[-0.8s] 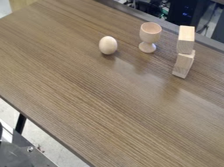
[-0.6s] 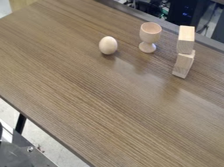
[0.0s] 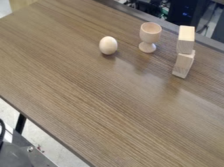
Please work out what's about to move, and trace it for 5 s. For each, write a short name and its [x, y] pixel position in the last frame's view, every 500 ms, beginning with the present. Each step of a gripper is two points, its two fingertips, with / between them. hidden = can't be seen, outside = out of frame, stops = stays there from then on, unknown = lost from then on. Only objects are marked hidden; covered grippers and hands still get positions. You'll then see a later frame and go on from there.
small wooden cube with hole: hidden hidden hidden hidden hidden hidden hidden hidden hidden [182, 46] [175, 43]
black robot gripper: outside outside outside [165, 14]/[194, 16] [169, 21]/[199, 24] [173, 25]/[204, 29] [171, 30]/[202, 35] [170, 36]/[199, 41] [172, 40]/[196, 44] [175, 41]/[195, 44] [172, 39]/[192, 42]

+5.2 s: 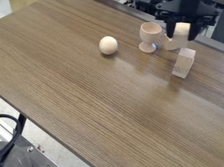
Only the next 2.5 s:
rectangular wooden block: [181, 35] [189, 33] [216, 47] [220, 75] [216, 82] [212, 90]
black robot gripper: [170, 38]/[190, 40] [176, 35]/[199, 39] [204, 47]/[223, 53] [211, 73]/[223, 81] [206, 79]/[223, 89] [200, 86]/[223, 96]

